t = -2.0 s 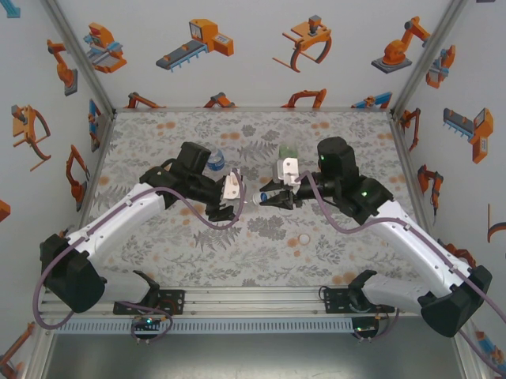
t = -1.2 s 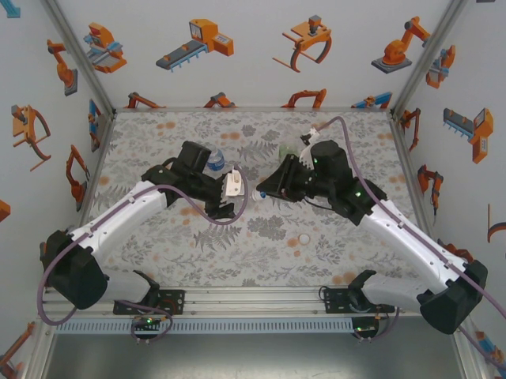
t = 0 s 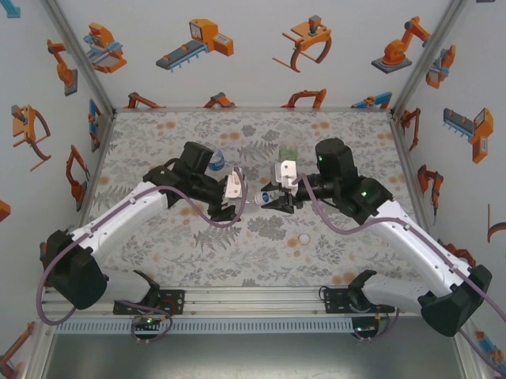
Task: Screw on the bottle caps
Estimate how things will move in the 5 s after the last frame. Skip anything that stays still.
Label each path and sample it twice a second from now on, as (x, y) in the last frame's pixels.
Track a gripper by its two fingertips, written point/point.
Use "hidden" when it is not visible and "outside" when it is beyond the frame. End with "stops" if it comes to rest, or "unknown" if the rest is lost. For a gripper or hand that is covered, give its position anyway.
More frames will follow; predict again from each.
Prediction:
robot's right gripper: (258, 202)/(257, 187) (257, 195)/(258, 185) (263, 179)/(269, 182) (264, 170)/(274, 170) (261, 200)/(262, 181) (260, 204)/(259, 189) (258, 201)/(257, 190) (256, 185)/(260, 180) (264, 176)/(270, 181) (262, 165)/(272, 170) (259, 184)/(265, 174)

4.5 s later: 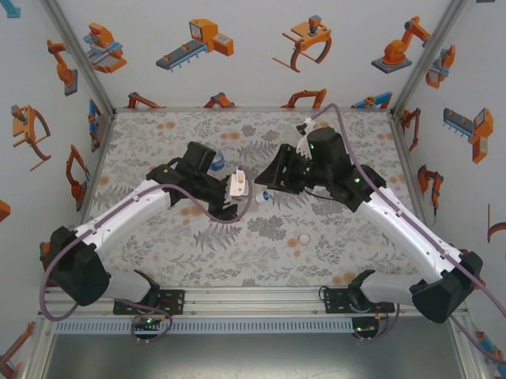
clear plastic bottle: (242, 199) (242, 200) (242, 202) (242, 203) (241, 200) (243, 195) (245, 191) (248, 187) (260, 166) (267, 157) (270, 155)
white and blue bottle cap: (263, 196) (263, 198) (263, 199) (262, 200) (260, 196) (263, 190) (264, 187) (264, 182) (264, 159) hidden hidden
robot's left gripper: (249, 198)/(248, 215) (250, 198)/(248, 215) (252, 201)/(249, 218) (251, 202)/(248, 219) (249, 201)/(247, 217) (250, 196)/(249, 212) (250, 192)/(251, 207) (250, 184)/(251, 209) (241, 167)/(249, 193) (220, 148)/(236, 167) (216, 141)/(235, 157)
robot's right gripper: (262, 166)/(272, 171) (259, 183)/(265, 173) (260, 203)/(259, 188) (259, 200)/(259, 190) (260, 182)/(265, 179) (260, 169)/(269, 173) (258, 168)/(266, 172) (259, 167)/(266, 170) (262, 144)/(271, 145) (266, 128)/(275, 127) (265, 131)/(274, 130)

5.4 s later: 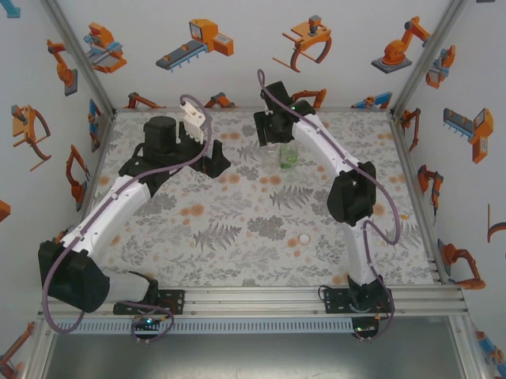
blue-labelled bottle: hidden (216, 162) hidden hidden (224, 163) (236, 160) (246, 160) (241, 162) (233, 160) stops
robot's left gripper: (210, 137)/(231, 150) (200, 132)/(224, 143) (192, 130)/(217, 141) (193, 130)/(218, 142) (203, 134)/(225, 146) (216, 138)/(233, 155) (225, 145)/(235, 167) (236, 154)/(240, 178) (242, 164)/(243, 182) stops
robot's right gripper: (262, 131)/(277, 129) (248, 127)/(267, 122) (217, 149)/(233, 141) (205, 155)/(218, 145) (207, 155)/(218, 146) (226, 149)/(238, 139) (241, 152)/(252, 140) (238, 155)/(248, 147) (229, 152)/(240, 146) stops

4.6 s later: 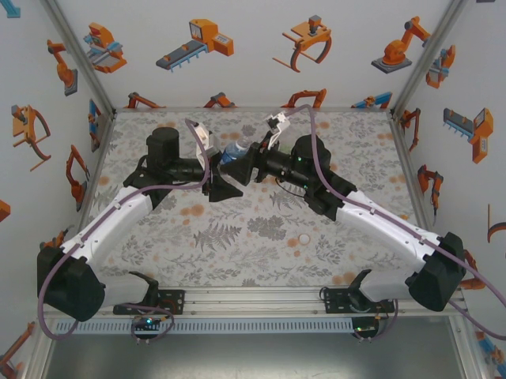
blue-labelled bottle: (231, 159) (231, 160) (232, 160) (234, 159) (236, 156) (239, 157) (242, 160) stops
white and blue bottle cap: (304, 238) (304, 238) (304, 238) (304, 238) (304, 238) (304, 238) (304, 238) (298, 232) (284, 217) (274, 218) (270, 218)
robot's left gripper: (242, 166)/(243, 183) (242, 166)/(243, 183) (242, 167)/(243, 182) (238, 162)/(242, 178) (238, 161)/(243, 177) (241, 153)/(246, 171) (245, 159)/(249, 176) (246, 162)/(249, 179) stops
robot's right gripper: (227, 151)/(238, 144) (226, 151)/(237, 144) (226, 152)/(237, 144) (249, 151)/(264, 141) (281, 175)/(293, 174) (302, 206)/(313, 207) (299, 220)/(312, 221) (300, 225)/(309, 226) (281, 204)/(290, 205) (264, 207)/(274, 207) (262, 205)/(274, 204)

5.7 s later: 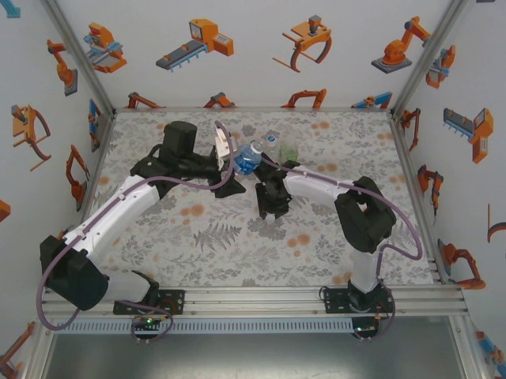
white and blue bottle cap: (270, 218) (270, 220) (269, 222) (268, 225) (274, 226) stops
robot's right gripper: (262, 206)/(273, 205) (262, 206)/(273, 205) (261, 207)/(271, 207) (261, 212)/(265, 212) (273, 209)/(281, 211) (267, 204)/(279, 204) (268, 210)/(279, 209) (268, 211)/(279, 211) (269, 212)/(280, 211) (271, 213)/(282, 213) (271, 218)/(280, 217)

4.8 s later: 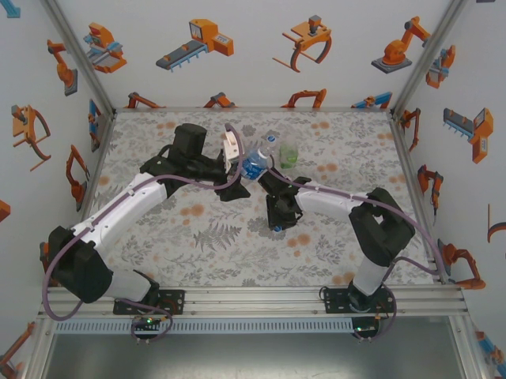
blue-labelled bottle: (252, 167) (252, 167) (255, 169) (254, 179) (254, 197) (254, 208) (252, 212) (251, 216) (248, 211) (246, 206) (247, 202)
white and blue bottle cap: (277, 228) (277, 229) hidden hidden (286, 198) (279, 205) (277, 209) (275, 212) (269, 204) (265, 197) (265, 193)
robot's left gripper: (252, 169)/(255, 185) (253, 169)/(256, 186) (253, 172)/(256, 188) (255, 176)/(257, 193) (258, 197)/(255, 216) (259, 204)/(254, 223) (258, 209)/(253, 227) (257, 214)/(251, 232) (253, 205)/(250, 223) (247, 203)/(247, 221) (248, 197)/(248, 215)
robot's right gripper: (271, 216)/(281, 216) (271, 218)/(280, 217) (274, 201)/(283, 201) (285, 179)/(294, 174) (279, 199)/(282, 187) (272, 207)/(273, 195) (271, 213)/(271, 201) (269, 217)/(268, 205) (265, 195)/(270, 186) (266, 182)/(272, 185) (271, 177)/(275, 183)

